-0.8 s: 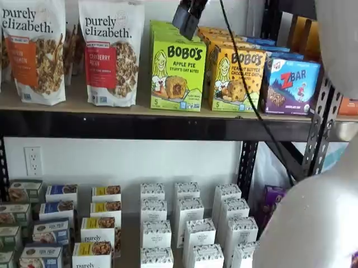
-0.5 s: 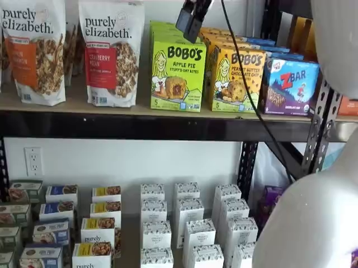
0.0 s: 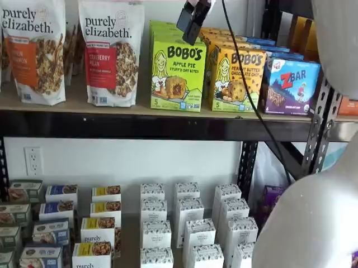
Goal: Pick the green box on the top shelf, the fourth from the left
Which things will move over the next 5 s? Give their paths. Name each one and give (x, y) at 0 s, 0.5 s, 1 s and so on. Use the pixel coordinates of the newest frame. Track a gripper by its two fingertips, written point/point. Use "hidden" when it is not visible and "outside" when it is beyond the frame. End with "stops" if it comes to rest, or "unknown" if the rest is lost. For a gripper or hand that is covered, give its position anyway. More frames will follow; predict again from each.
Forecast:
robot gripper: (189, 43)/(181, 30) (189, 44)/(182, 29) (189, 44)/(183, 29) (190, 47)/(185, 31) (193, 53)/(187, 37) (194, 58)/(189, 41) (193, 62)/(189, 44) (192, 65)/(189, 47) (192, 65)/(190, 49) (193, 65)/(191, 52) (192, 64)/(190, 54)

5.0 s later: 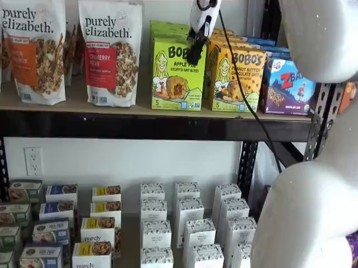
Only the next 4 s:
green Bobo's apple pie box: (178, 73) (178, 73) (178, 73) (178, 73) (178, 72) (178, 73) (182, 76) (186, 78) (191, 80)
robot gripper: (192, 64)/(190, 54) (192, 64)/(190, 54) (191, 65)/(190, 54) (191, 65)/(190, 54) (191, 64)/(189, 53) (191, 65)/(190, 54) (195, 67)/(194, 56) (201, 68)/(199, 57) (206, 69)/(204, 58)

